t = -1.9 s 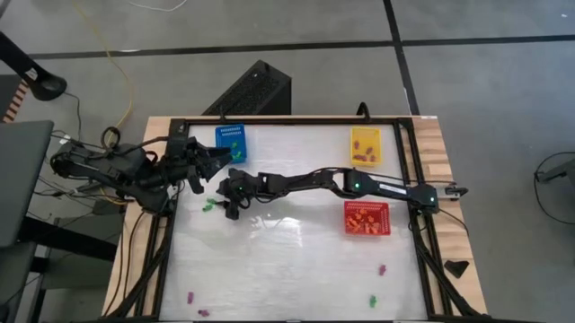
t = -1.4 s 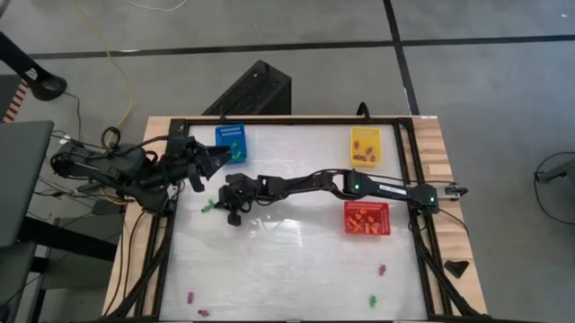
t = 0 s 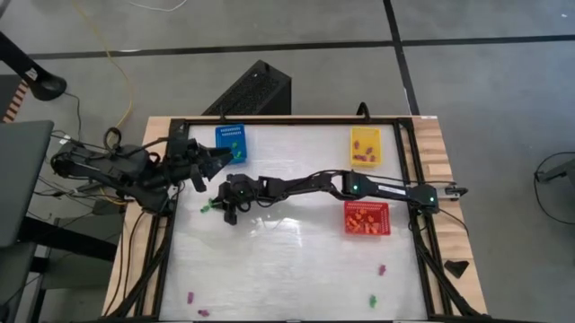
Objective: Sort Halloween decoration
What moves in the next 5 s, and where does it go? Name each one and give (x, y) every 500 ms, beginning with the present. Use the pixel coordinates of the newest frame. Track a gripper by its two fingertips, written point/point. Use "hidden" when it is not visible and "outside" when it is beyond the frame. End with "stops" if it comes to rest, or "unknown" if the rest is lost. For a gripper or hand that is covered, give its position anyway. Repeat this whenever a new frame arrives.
robot's left gripper: (231, 148)/(233, 154) (238, 151)/(241, 156) (236, 158)/(237, 166) (196, 200)/(204, 206) (190, 205)/(198, 211) (198, 205)/(209, 211) (195, 209)/(205, 215) (196, 205)/(206, 212) (198, 208)/(208, 215) (207, 216)/(207, 216) (243, 168)/(243, 168)
robot's right gripper: (212, 207)/(213, 202) (218, 204)/(218, 204) (239, 195)/(239, 195) (290, 172)/(292, 167) (291, 160)/(292, 155) (290, 163)/(291, 158) (289, 169)/(290, 163) (290, 168)/(290, 163) (290, 166)/(291, 160) stops

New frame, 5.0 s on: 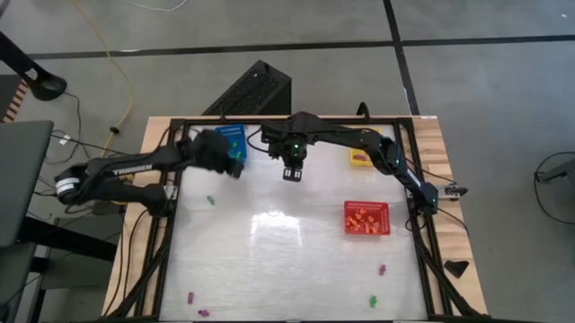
small green toy: (211, 200) (211, 200) (211, 200) hidden hidden hidden hidden hidden hidden (235, 153) (235, 153)
robot's left gripper: (243, 168)/(243, 168) (237, 151)/(239, 152) (225, 152)/(235, 154) (200, 183)/(212, 186) (204, 198)/(217, 201) (213, 204)/(222, 205) (222, 204)/(223, 204) (235, 158)/(235, 158) (229, 152)/(231, 152) (228, 147)/(234, 148) (201, 161)/(203, 164)
robot's right gripper: (294, 167)/(295, 161) (300, 165)/(301, 159) (303, 156)/(304, 150) (298, 154)/(299, 149) (298, 157)/(299, 151) (299, 158)/(300, 152) (299, 158)/(301, 152) (300, 158)/(301, 152) (303, 159)/(304, 153) (301, 158)/(303, 153) (320, 165)/(322, 160)

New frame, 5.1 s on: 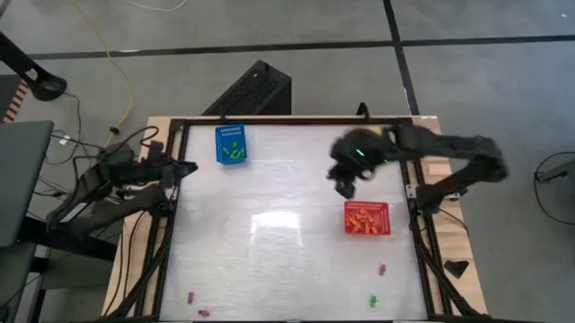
small purple toy: (382, 270) (382, 270) (382, 270) (382, 270) (382, 270) (382, 270) (380, 270) (378, 269) (376, 270) (372, 270) (366, 270)
red plastic basket: (367, 218) (367, 218) (367, 218) (367, 218) (367, 218) (376, 223) stops
robot's left gripper: (197, 164)/(199, 166) (201, 164)/(203, 167) (206, 165)/(209, 167) (210, 161)/(213, 162) (215, 161)/(219, 162) (227, 162)/(231, 163) (237, 171)/(241, 172) (241, 178)/(245, 180) (241, 178)/(245, 180) (241, 176)/(245, 178) (240, 171)/(244, 173)
robot's right gripper: (326, 177)/(328, 171) (366, 244)/(365, 238) (378, 253)/(378, 243) (395, 263)/(392, 252) (398, 270)/(390, 260) (394, 272)/(386, 264) (386, 274)/(378, 265) (378, 272)/(371, 263) (379, 277)/(373, 269) (379, 279)/(377, 276) (371, 276)/(369, 273)

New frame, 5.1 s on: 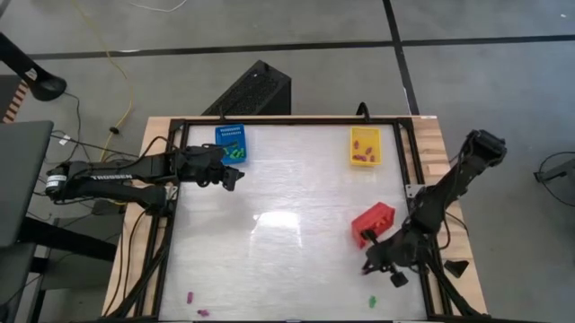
small purple toy: (365, 270) hidden hidden (356, 151) stops
red plastic basket: (373, 224) (374, 225) (374, 225) (374, 225) (374, 225) (374, 225) (371, 223) (366, 216) (360, 209) (357, 205) (357, 204)
robot's right gripper: (366, 275)/(364, 272) (333, 215)/(333, 212) (357, 143)/(359, 142) (353, 142)/(363, 136) (371, 166)/(379, 159) (388, 198)/(389, 196) (394, 221)/(394, 221) (382, 228)/(382, 228) (366, 216)/(366, 215) (371, 232)/(369, 228) (380, 242)/(378, 231)

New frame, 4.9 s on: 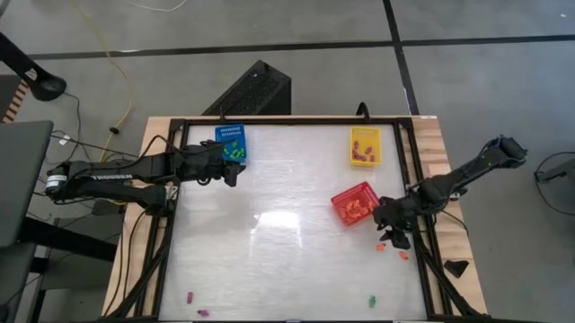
small orange toy: (381, 247) (381, 247) (381, 247) (373, 247) (365, 247) (349, 210) stops
robot's right gripper: (379, 242)/(377, 231) (389, 250)/(386, 239) (381, 255)/(378, 245) (378, 251)/(378, 251) (361, 247)/(361, 247) (345, 209)/(345, 208) (349, 209)/(354, 200) (391, 233)/(399, 225) (397, 245)/(404, 238) (402, 257)/(408, 248) (403, 268)/(409, 260)

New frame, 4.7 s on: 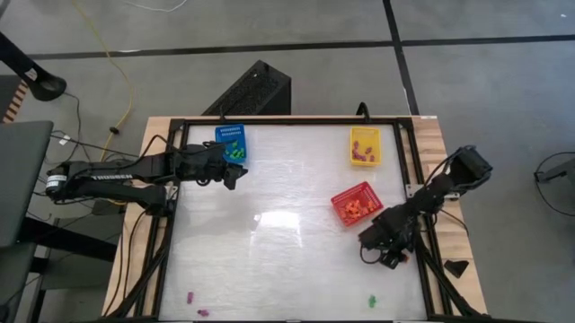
small orange toy: (404, 255) hidden hidden hidden (349, 206) stops
robot's left gripper: (244, 167)/(248, 170) (244, 167)/(248, 171) (244, 167)/(248, 170) (243, 165)/(248, 168) (243, 167)/(248, 169) (245, 171)/(249, 174) (244, 170)/(248, 173) (245, 172)/(249, 175) (246, 179)/(249, 183) stops
robot's right gripper: (404, 265)/(410, 256) (402, 264)/(405, 260) (398, 259)/(399, 257) (363, 243)/(364, 241) (354, 211)/(355, 210) (347, 219)/(356, 211) (361, 271)/(373, 265) (370, 301)/(384, 296) (355, 309)/(371, 306) (364, 302)/(370, 302) (361, 302)/(363, 301)

